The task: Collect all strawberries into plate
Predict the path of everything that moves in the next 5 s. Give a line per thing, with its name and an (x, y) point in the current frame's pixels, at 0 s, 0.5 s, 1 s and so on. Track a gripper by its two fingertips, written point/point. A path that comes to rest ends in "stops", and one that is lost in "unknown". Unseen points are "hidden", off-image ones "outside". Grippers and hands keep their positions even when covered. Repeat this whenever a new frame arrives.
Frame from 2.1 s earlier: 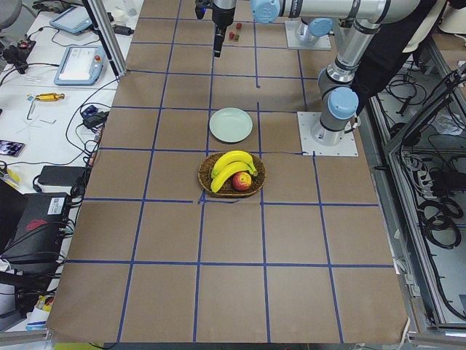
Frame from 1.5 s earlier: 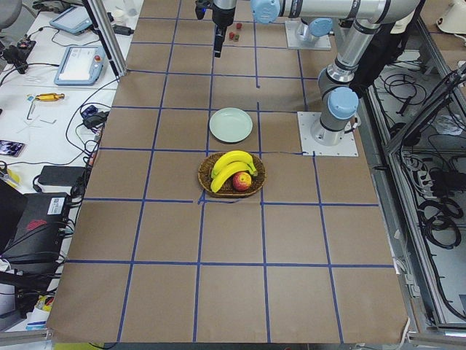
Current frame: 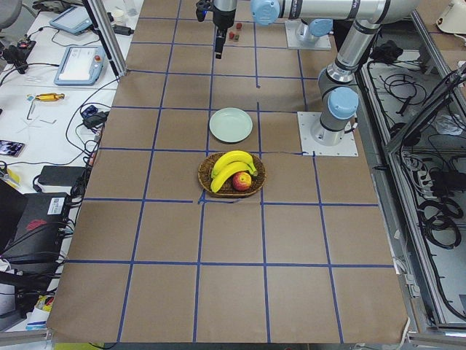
robot's right gripper: outside outside outside outside (237, 13)/(235, 3) (245, 21)/(242, 13) (240, 28)/(237, 20) (238, 31)/(236, 22) (238, 32)/(237, 24) (238, 31)/(238, 28) (235, 25)/(234, 22)

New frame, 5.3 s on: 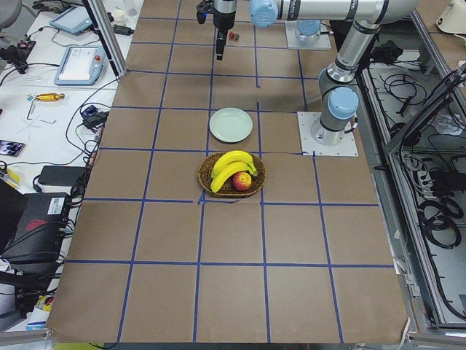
red strawberry: hidden hidden hidden (226, 77) (227, 79) (227, 82) (227, 86) stops
robot's right gripper: (227, 20)/(226, 17) (221, 28)/(220, 24) (220, 48)/(220, 44) (222, 75)/(222, 72) (227, 86)/(227, 83) (226, 86)/(226, 77) (218, 66)/(219, 55) (216, 42)/(217, 31) (223, 35)/(225, 25) (231, 41)/(233, 32) (233, 41)/(233, 36)

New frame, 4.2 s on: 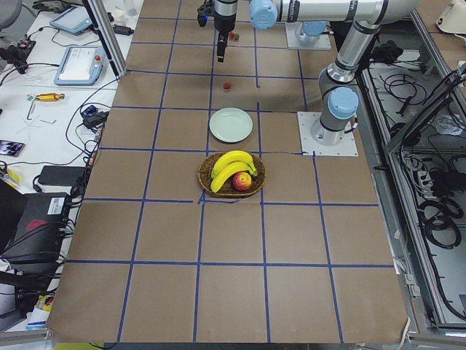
red strawberry: (232, 35) hidden hidden hidden hidden hidden hidden (226, 79) stops
robot's right gripper: (228, 38)/(229, 28) (232, 42)/(234, 33) (232, 40)/(233, 36) (222, 38)/(223, 34) (220, 50)/(220, 46) (223, 74)/(224, 70) (227, 83)/(228, 79) (224, 80)/(225, 71) (219, 58)/(219, 48) (225, 38)/(224, 29) (235, 42)/(233, 33)

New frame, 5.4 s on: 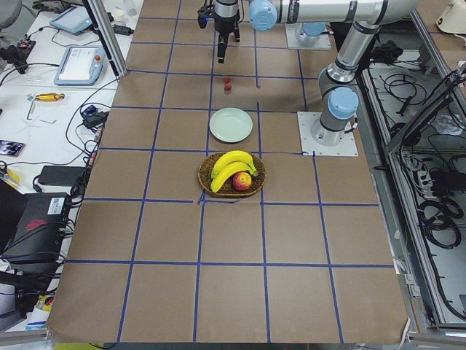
robot's right gripper: (239, 44)/(237, 36) (239, 42)/(238, 38) (236, 39)/(236, 38) (234, 37)/(234, 35) (229, 34)/(226, 25) (231, 36)/(227, 27) (232, 35)/(228, 28) (232, 36)/(229, 29) (231, 35)/(229, 31) (228, 33)/(227, 30) (223, 40)/(222, 36)

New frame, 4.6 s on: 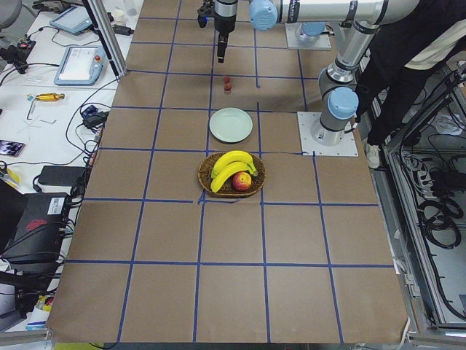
robot's left gripper: (221, 63)/(224, 49) (221, 63)/(224, 48) (221, 63)/(224, 49) (221, 63)/(224, 48) (221, 63)/(224, 49) (221, 65)/(223, 50) (223, 66)/(226, 52) (224, 67)/(227, 54) (223, 66)/(224, 53) (223, 69)/(223, 56) (224, 74)/(223, 62)
robot's right gripper: (227, 33)/(225, 30) (223, 43)/(222, 40) (231, 63)/(232, 59) (242, 80)/(242, 77) (241, 86)/(242, 82) (233, 62)/(234, 52) (224, 13)/(225, 3) outside outside outside outside

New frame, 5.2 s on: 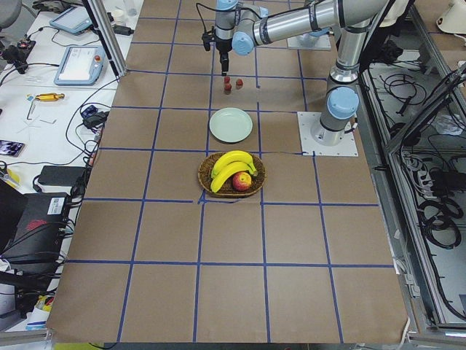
red strawberry: (227, 86) (227, 87) (228, 87) (228, 87) (224, 86) (229, 98) (237, 112) (243, 123) stops
robot's left gripper: (224, 77)/(222, 64) (224, 87)/(220, 75) (227, 95)/(227, 84) (229, 94)/(229, 89) (226, 90)/(226, 86) (224, 102)/(224, 97) (230, 124)/(231, 119) (227, 121)/(229, 110) (223, 92)/(224, 82) (224, 82)/(224, 73) (226, 83)/(225, 75)

